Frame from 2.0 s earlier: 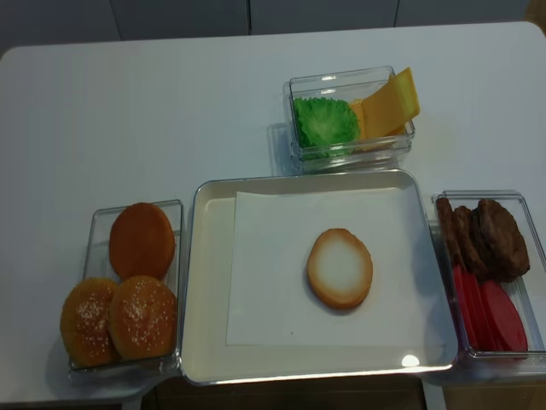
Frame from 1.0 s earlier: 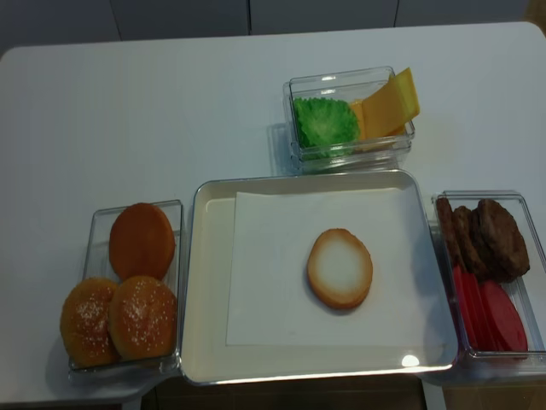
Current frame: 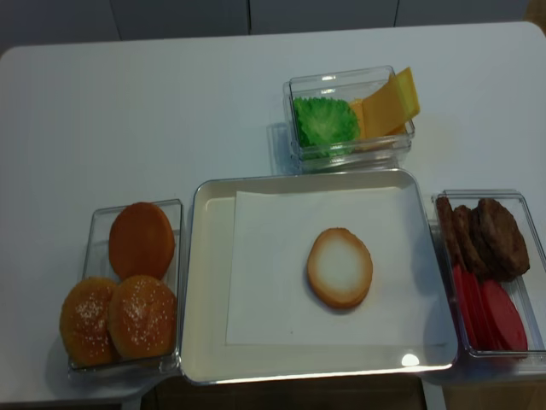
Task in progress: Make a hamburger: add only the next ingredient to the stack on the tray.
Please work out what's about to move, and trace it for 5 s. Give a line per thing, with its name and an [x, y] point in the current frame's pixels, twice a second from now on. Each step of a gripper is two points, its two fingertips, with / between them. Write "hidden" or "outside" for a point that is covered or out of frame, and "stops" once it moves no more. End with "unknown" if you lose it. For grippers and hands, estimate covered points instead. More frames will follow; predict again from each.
red tomato slice: [464, 307] [464, 307] [464, 307] [464, 307] [464, 307] [464, 307] [464, 307] [464, 307] [465, 300] [464, 257] [434, 217]
black robot gripper: outside [535, 319]/[544, 316] [482, 308]/[522, 303] [463, 301]/[487, 298] [459, 298]/[478, 296] [457, 298]/[475, 296] [457, 298]/[472, 296] [460, 294]/[470, 293] [463, 285]/[471, 284] [464, 237]/[473, 237] [436, 193]/[446, 192]

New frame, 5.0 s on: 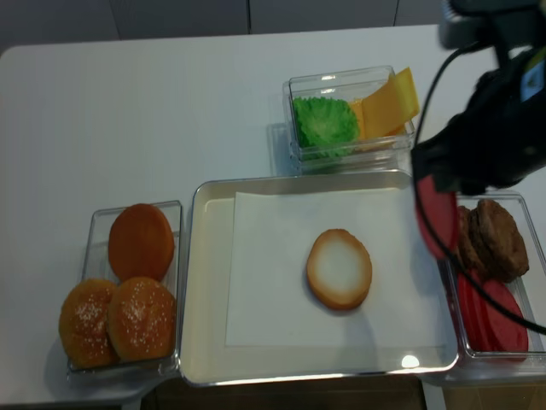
red tomato slice: [438, 215] [388, 237] [366, 244] [365, 241] [362, 243] [354, 252] [346, 263] [340, 271] stops
black robot gripper: [440, 190]/[450, 190] [386, 218]/[395, 217] [361, 229]/[370, 227] [359, 226]/[369, 224] [356, 229]/[365, 227] [348, 238]/[369, 230] [339, 250]/[376, 232] [339, 251]/[385, 229] [423, 209]/[461, 203] [515, 210]/[544, 208] outside

